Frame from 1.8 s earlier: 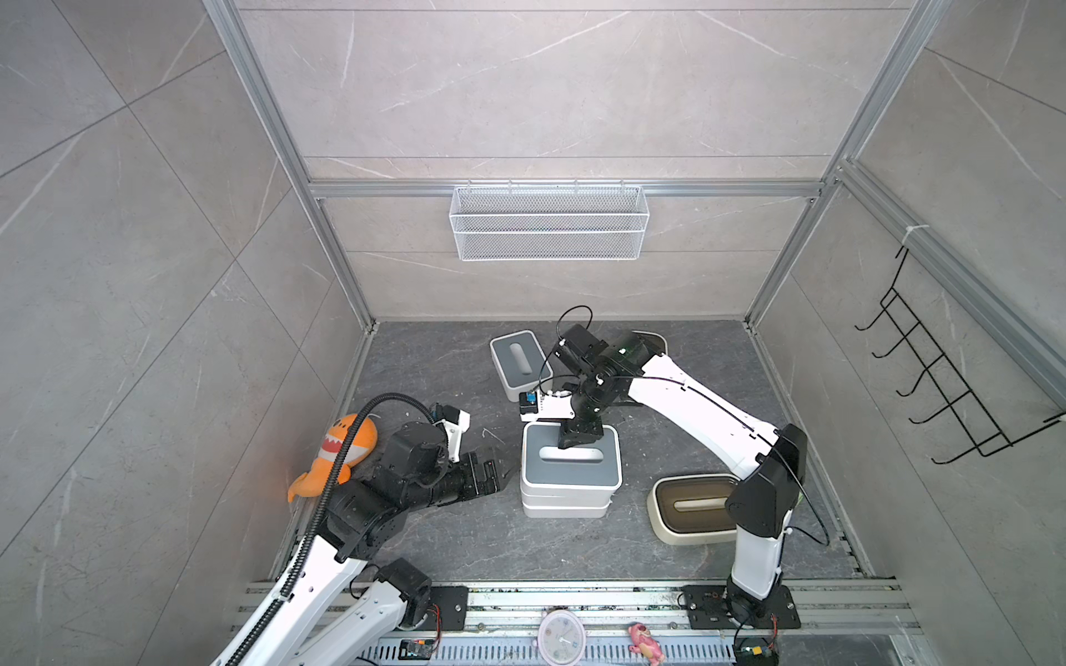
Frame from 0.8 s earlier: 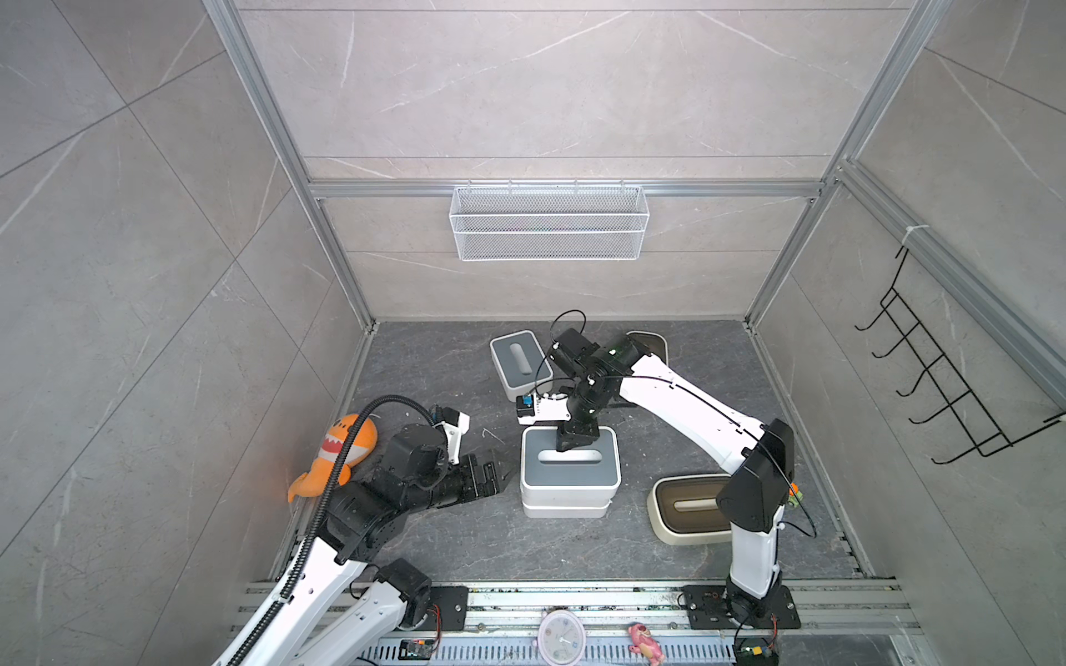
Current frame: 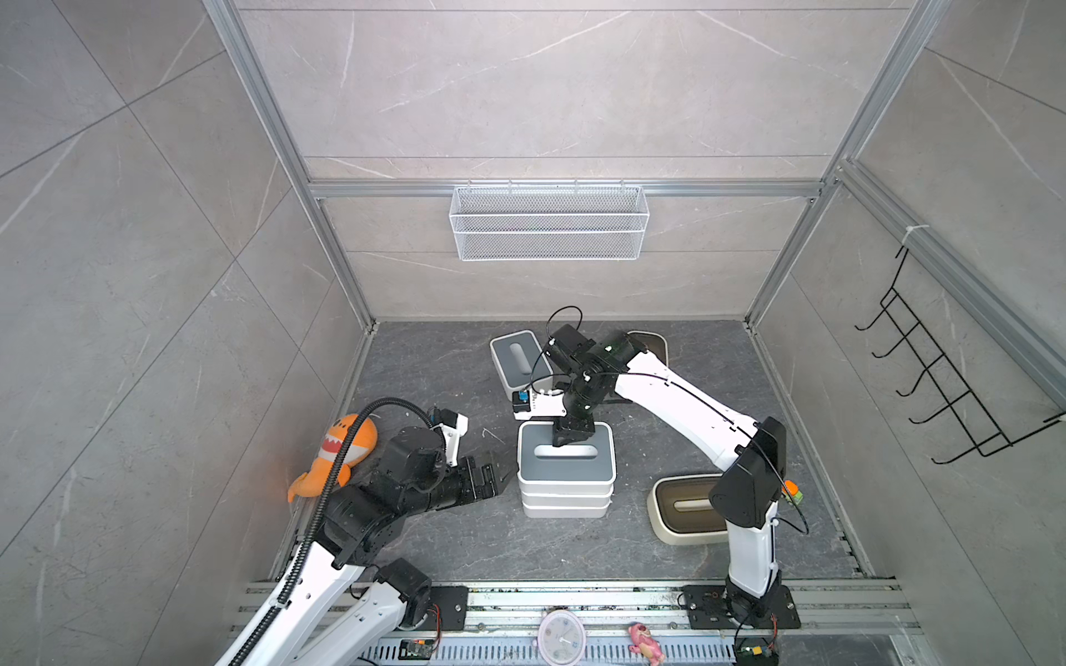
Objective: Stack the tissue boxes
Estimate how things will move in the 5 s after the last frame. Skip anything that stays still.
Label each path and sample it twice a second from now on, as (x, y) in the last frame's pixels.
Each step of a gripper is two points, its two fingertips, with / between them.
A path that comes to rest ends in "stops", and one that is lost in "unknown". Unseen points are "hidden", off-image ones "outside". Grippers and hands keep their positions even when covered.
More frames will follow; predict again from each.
robot's left gripper: (481, 479)/(517, 467) (482, 480)/(518, 468) (494, 473)/(529, 461) (502, 462)/(538, 451) (513, 450)/(547, 439) (521, 453)/(555, 443) (514, 457)/(550, 446) (509, 445)/(547, 435) (482, 372)/(515, 358) (491, 361)/(519, 352) (494, 366)/(519, 357)
robot's right gripper: (556, 445)/(555, 424) (556, 445)/(555, 424) (559, 447)/(557, 421) (568, 430)/(576, 388) (617, 427)/(654, 409) (623, 417)/(663, 405) (621, 419)/(660, 408) (616, 422)/(653, 410) (605, 409)/(639, 396) (595, 403)/(625, 384) (590, 405)/(619, 385)

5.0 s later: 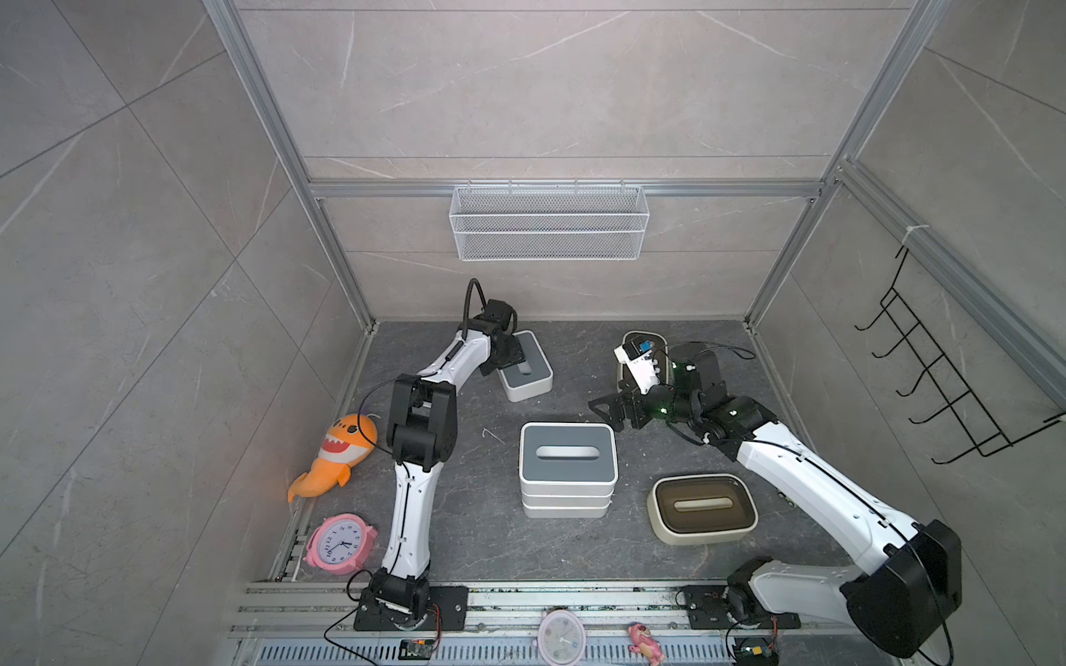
white tissue box with grey lid: (521, 365) (520, 367) (513, 368) (502, 364) (510, 370) (539, 387) (568, 403) (570, 426) (570, 436) stops
robot's left gripper: (494, 366)/(519, 357) (499, 375)/(518, 368) (490, 382)/(508, 376) (471, 363)/(492, 362) (480, 356)/(501, 361) (514, 349)/(532, 361) (557, 380)/(568, 399) (567, 398)/(571, 421) (570, 410)/(570, 433) stops
robot's right gripper: (590, 405)/(619, 385) (591, 406)/(619, 385) (598, 406)/(626, 383) (604, 425)/(633, 406) (610, 437)/(637, 420) (617, 446)/(641, 426) (630, 461)/(651, 438) (641, 485)/(659, 457) stops

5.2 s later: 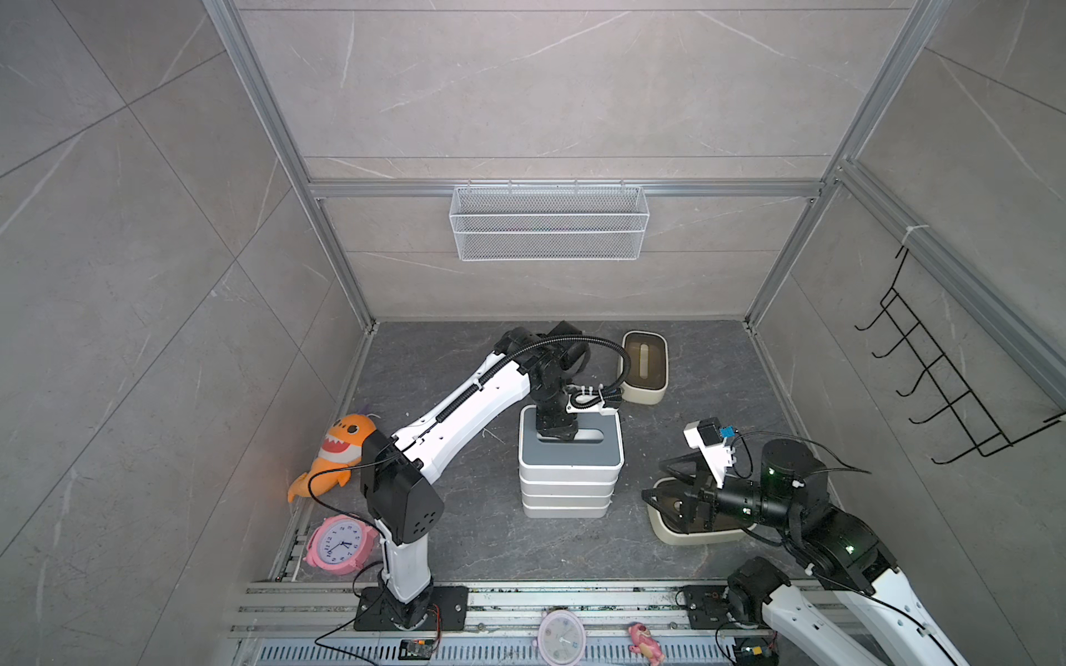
robot's left gripper: (570, 417)/(570, 440) (570, 417)/(571, 440) (568, 415)/(570, 442) (569, 412)/(570, 442) (569, 407)/(570, 439) (563, 407)/(566, 442) (496, 391)/(539, 422) (491, 437)/(536, 437) stops
robot's right gripper: (641, 493)/(658, 466) (641, 493)/(658, 466) (641, 493)/(658, 466) (639, 492)/(656, 466) (629, 463)/(655, 448) (632, 434)/(668, 429) (626, 438)/(661, 433) (626, 441)/(661, 435) (625, 445)/(658, 439) stops

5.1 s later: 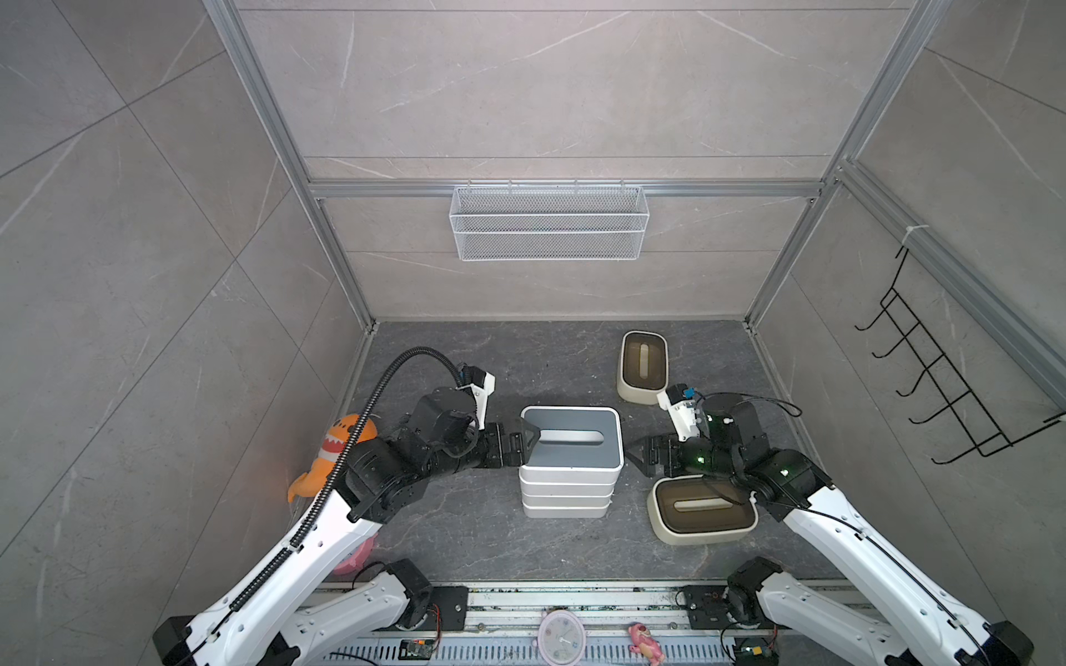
cream tissue box with brown lid: (701, 509) (701, 509) (701, 509) (701, 509) (701, 509) (701, 509) (700, 509) (697, 508) (697, 501) (695, 461) (688, 416)
robot's left gripper: (494, 435)/(538, 433) (494, 435)/(539, 434) (494, 433)/(539, 435) (489, 430)/(535, 440) (475, 429)/(520, 451) (472, 430)/(517, 454) (471, 431)/(516, 454) (471, 431)/(516, 454) (472, 430)/(517, 454) (459, 427)/(507, 445) (458, 424)/(508, 433)
robot's right gripper: (623, 450)/(655, 443) (624, 448)/(657, 442) (630, 444)/(666, 440) (680, 451)/(721, 478) (697, 486)/(730, 529) (696, 503)/(717, 538) (698, 508)/(717, 543) (699, 509)/(716, 539) (705, 510)/(720, 534) (708, 465)/(728, 484) (696, 415)/(719, 426)

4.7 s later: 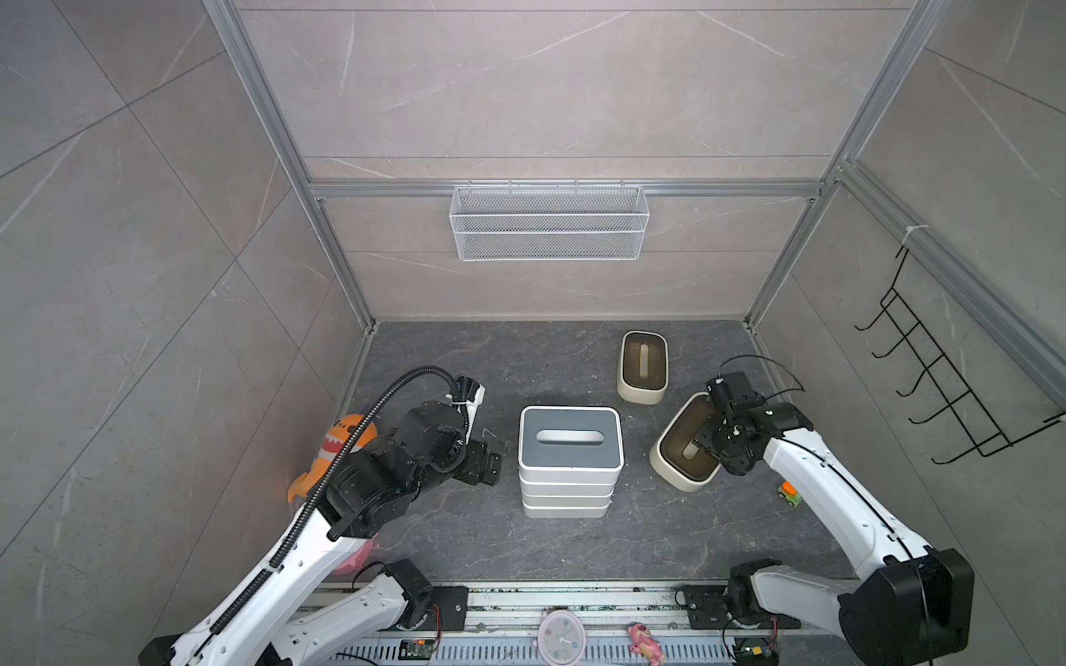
cream tissue box with brown lid: (693, 441) (685, 400) (670, 346) (630, 343) (600, 375) (585, 406) (578, 418) (577, 423) (577, 428) stops
robot's left gripper: (458, 430)/(507, 445) (458, 422)/(505, 422) (468, 415)/(498, 396) (468, 415)/(495, 397) (460, 426)/(490, 415) (466, 433)/(492, 424) stops
robot's right gripper: (703, 442)/(725, 457) (690, 395)/(713, 402) (675, 343)/(696, 342) (633, 337)/(650, 326) (601, 368)/(611, 347) (584, 398)/(588, 372) (576, 408)/(577, 380) (576, 416)/(575, 389) (576, 418)/(574, 391) (569, 423)/(567, 396) (568, 421)/(566, 394)

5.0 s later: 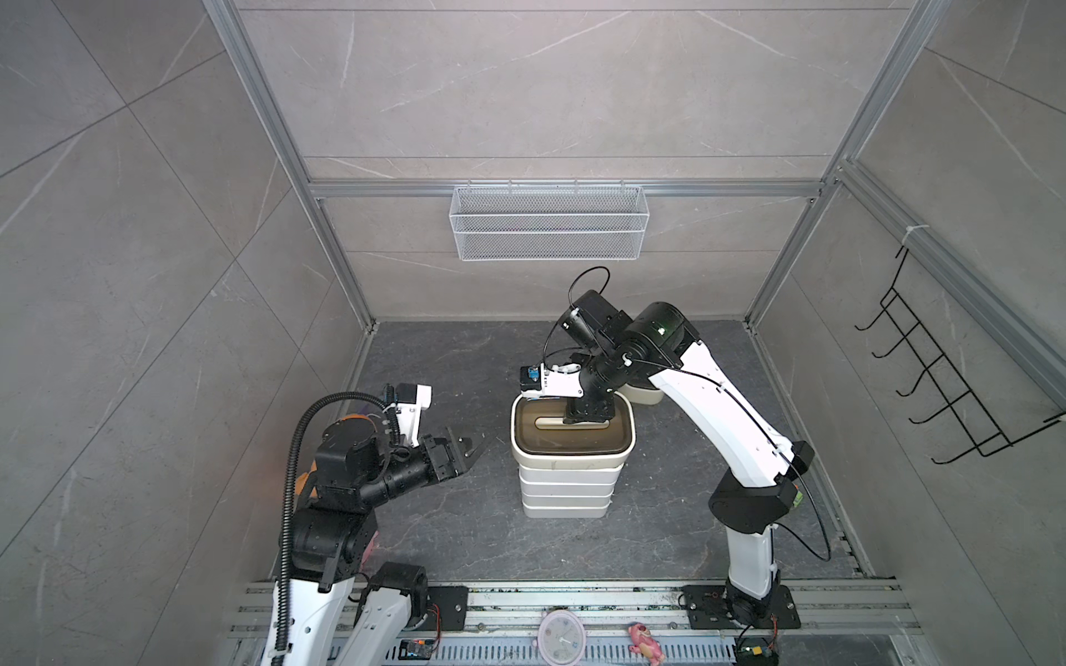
robot's left gripper: (472, 441)/(495, 431) (472, 441)/(495, 431) (475, 440)/(497, 430) (480, 433)/(500, 422) (499, 429)/(525, 419) (506, 419)/(535, 413) (509, 419)/(539, 413) (507, 415)/(538, 409) (464, 426)/(506, 424) stops
robot's right gripper: (568, 421)/(566, 394) (568, 421)/(566, 394) (568, 422)/(566, 394) (567, 422)/(566, 388) (570, 418)/(571, 372) (605, 359)/(635, 318) (671, 356)/(717, 352) (659, 382)/(697, 384) (651, 367)/(682, 372) (649, 355)/(674, 361) (647, 359)/(670, 363)

